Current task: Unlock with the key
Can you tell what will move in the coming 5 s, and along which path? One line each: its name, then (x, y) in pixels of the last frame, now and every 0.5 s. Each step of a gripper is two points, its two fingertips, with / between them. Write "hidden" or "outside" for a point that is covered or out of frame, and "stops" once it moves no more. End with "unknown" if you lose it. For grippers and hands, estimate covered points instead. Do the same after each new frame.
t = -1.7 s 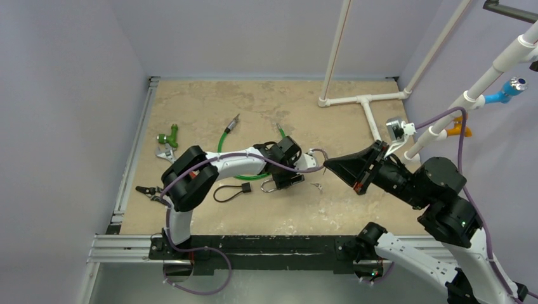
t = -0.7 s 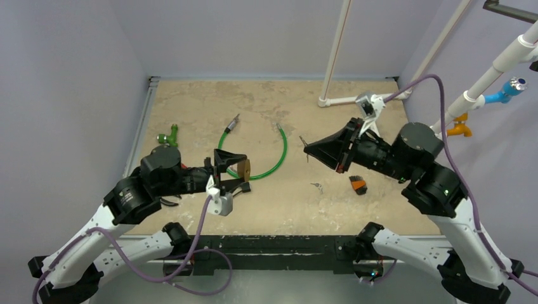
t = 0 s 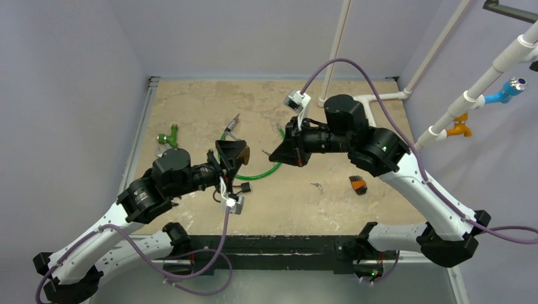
brass padlock: (238, 149) (229, 142) (227, 139) (227, 139) (226, 139) (225, 138) (223, 137) (223, 137) stops
silver padlock keys on a ring: (269, 155) (262, 162) (255, 162) (250, 159) (247, 158) (246, 158) (244, 157) (242, 156) (240, 154) stops
robot's left gripper: (245, 143)/(243, 158) (236, 138)/(234, 152) (236, 137)/(235, 150) (236, 137)/(234, 150) (235, 137)/(233, 150) (235, 137)/(232, 149) (233, 137)/(231, 149) (234, 138)/(231, 149) (232, 136)/(228, 147) (234, 134)/(228, 144) (232, 132)/(227, 143)
robot's right gripper: (270, 157)/(271, 156) (263, 166)/(264, 165) (255, 161)/(256, 160) (249, 159)/(250, 158) (246, 158)/(247, 157) (246, 157)/(247, 156) (243, 156)/(244, 155) (242, 155)/(243, 154) (239, 154)/(239, 153) (238, 152)/(239, 151) (235, 151)/(235, 150)

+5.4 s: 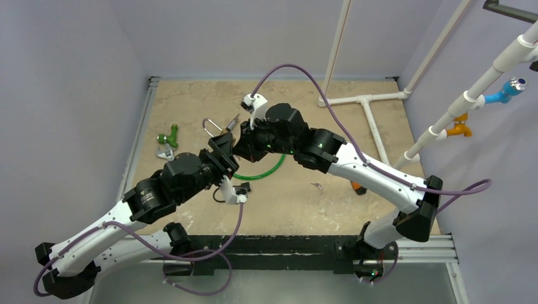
brass padlock: (219, 134) (221, 133) (224, 129) (226, 128) (233, 145) (235, 162) (234, 164) (232, 166) (228, 169) stops
silver padlock keys on a ring: (235, 153) hidden hidden hidden hidden hidden hidden hidden (249, 173) stops
robot's left gripper: (231, 135)/(226, 146) (235, 133)/(229, 144) (237, 130)/(233, 141) (236, 128)/(234, 140) (217, 111)/(228, 145) (227, 137)/(231, 177) (238, 156)/(236, 188) (243, 173)/(242, 178) (240, 173)/(239, 178) (236, 175)/(236, 181) (235, 175)/(234, 181)
robot's right gripper: (233, 151)/(234, 150) (235, 147)/(236, 146) (232, 147)/(248, 135) (234, 138)/(235, 137) (246, 147)/(248, 145) (246, 168)/(248, 165) (245, 167)/(246, 164) (242, 172)/(243, 168) (241, 167)/(246, 150) (252, 174)/(254, 168) (246, 176)/(248, 171)

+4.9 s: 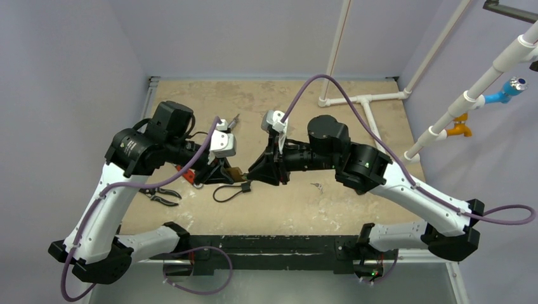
brass padlock: (225, 170) (224, 167) (224, 168) (223, 170) (222, 171) (221, 170) (220, 164) (221, 161) (228, 160) stops
silver padlock keys on a ring: (247, 176) (245, 174) (245, 174) (245, 175) (245, 175) (244, 175) (244, 171) (247, 167) (251, 164) (252, 163) hidden
robot's left gripper: (234, 175)/(234, 181) (234, 172)/(234, 178) (234, 172)/(234, 178) (233, 173)/(233, 179) (233, 173)/(232, 179) (232, 173)/(232, 179) (233, 162)/(233, 169) (232, 158)/(232, 164) (245, 162)/(245, 167) stops
robot's right gripper: (247, 175)/(248, 170) (243, 177)/(244, 172) (243, 174)/(244, 173) (249, 171)/(253, 159) (246, 172)/(248, 163) (241, 172)/(242, 171) (243, 163)/(244, 162) (243, 162)/(245, 156) (251, 161)/(255, 149) (245, 164)/(246, 159) (242, 164)/(242, 163)

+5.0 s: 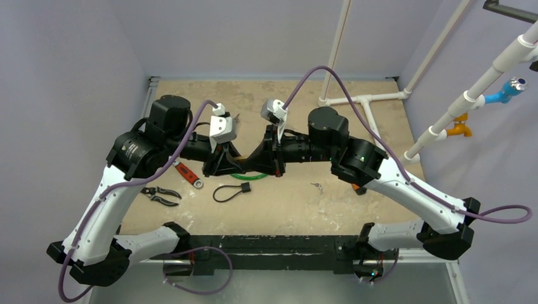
brass padlock: (230, 160) (250, 217) (259, 244) (261, 239) (265, 231) (269, 222) (276, 204) (274, 196) stops
silver padlock keys on a ring: hidden (282, 240) (282, 240) (283, 238) (283, 235) (285, 230) (290, 216) (292, 211) (291, 212) (291, 212) hidden
robot's left gripper: (247, 165)/(247, 170) (244, 168)/(244, 170) (229, 150)/(234, 170) (217, 154)/(227, 174) (209, 159)/(221, 181) (208, 157)/(221, 179) (208, 161)/(221, 182) (207, 162)/(221, 183) (205, 163)/(220, 185) (203, 163)/(218, 186) (208, 167)/(218, 197)
robot's right gripper: (242, 164)/(242, 163) (242, 164)/(243, 163) (266, 200)/(273, 191) (258, 240)/(262, 230) (252, 238)/(253, 236) (271, 207)/(272, 207) (279, 190)/(280, 189) (265, 186)/(283, 176) (265, 206)/(286, 192) (268, 205)/(285, 195) (274, 206)/(284, 200)

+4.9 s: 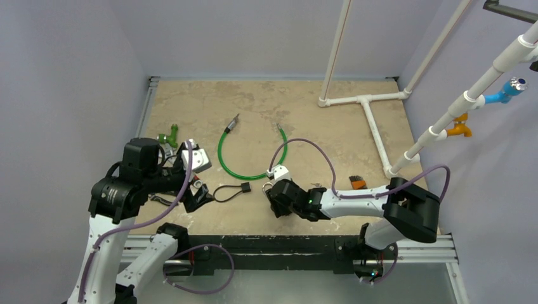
robot's left gripper: (203, 168)/(215, 197) (222, 165)/(228, 192) (224, 162)/(229, 190) (219, 163)/(226, 192) (215, 159)/(225, 186) (207, 165)/(218, 193) (203, 166)/(216, 192) (196, 165)/(211, 190) stops
robot's right gripper: (274, 206)/(284, 200) (268, 204)/(278, 196) (275, 192)/(287, 186) (271, 191)/(282, 185) (267, 195)/(282, 187) (293, 180)/(312, 181) (312, 193)/(331, 198) (314, 196)/(330, 201) (314, 193)/(327, 197) (312, 185)/(322, 188) (315, 184)/(316, 184)

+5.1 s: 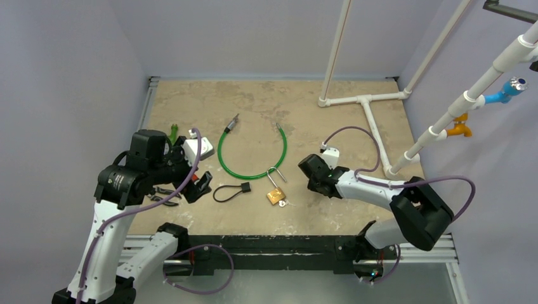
small dark metal keys: hidden (289, 180) (271, 185) (248, 192) (241, 193) (239, 196) (238, 198) (237, 196) (236, 189) (243, 180) (247, 172)
robot's left gripper: (195, 164)/(211, 189) (209, 171)/(220, 197) (228, 170)/(234, 200) (238, 167)/(240, 199) (241, 173)/(239, 202) (238, 184)/(236, 199) (236, 182)/(235, 192) (237, 193)/(236, 195) (237, 193)/(237, 195) (244, 178)/(244, 179) (245, 168)/(245, 170)
robot's right gripper: (314, 184)/(315, 184) (297, 179)/(298, 179) (265, 175)/(266, 175) (251, 189)/(251, 188) (244, 190)/(245, 189) (244, 195)/(244, 195) (240, 195)/(240, 195) (237, 194)/(238, 194) (237, 193)/(237, 192) (234, 173)/(238, 170) (249, 158)/(253, 152)

